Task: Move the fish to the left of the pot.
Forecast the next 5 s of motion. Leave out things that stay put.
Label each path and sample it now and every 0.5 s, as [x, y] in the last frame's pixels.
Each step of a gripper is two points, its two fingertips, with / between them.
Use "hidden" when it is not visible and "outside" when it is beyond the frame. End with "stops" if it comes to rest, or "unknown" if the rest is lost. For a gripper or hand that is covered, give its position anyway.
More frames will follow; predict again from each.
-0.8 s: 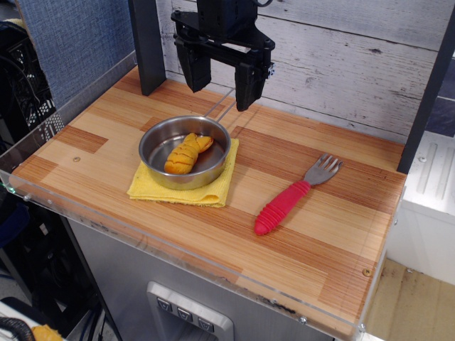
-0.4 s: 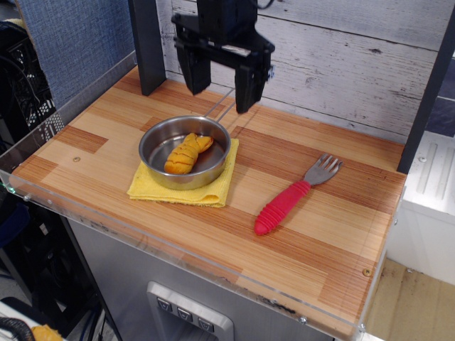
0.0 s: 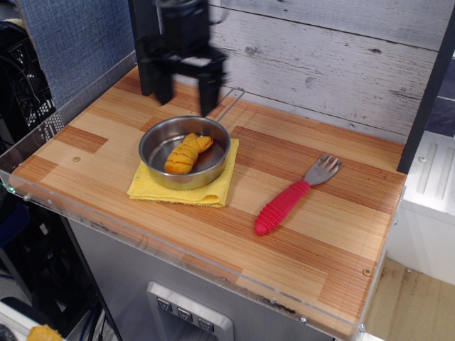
orange toy fish: [186, 153] [186, 153] [186, 153] [186, 153] [186, 153] [186, 153] [182, 154] [181, 153] [138, 104] [83, 79] [73, 78]
black robot gripper: [164, 103]/[207, 114] [146, 95]/[191, 108] [129, 87]/[174, 101] [138, 106]/[182, 123] [144, 123]/[186, 141] [150, 136]/[192, 156] [159, 149]/[195, 168] [167, 154]/[195, 170] [122, 105]/[149, 116] [66, 81]/[93, 88] [57, 80]/[83, 87]

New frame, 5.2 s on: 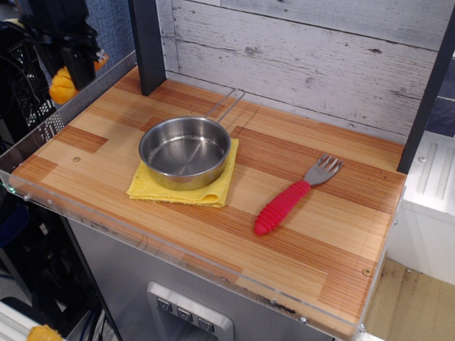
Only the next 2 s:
orange toy fish: [74, 77] [94, 108] [105, 120] [109, 129] [109, 129]
black robot gripper: [58, 79]/[84, 87] [80, 109]/[103, 117] [89, 113]/[115, 124] [86, 100]/[123, 114] [83, 76]/[122, 91]

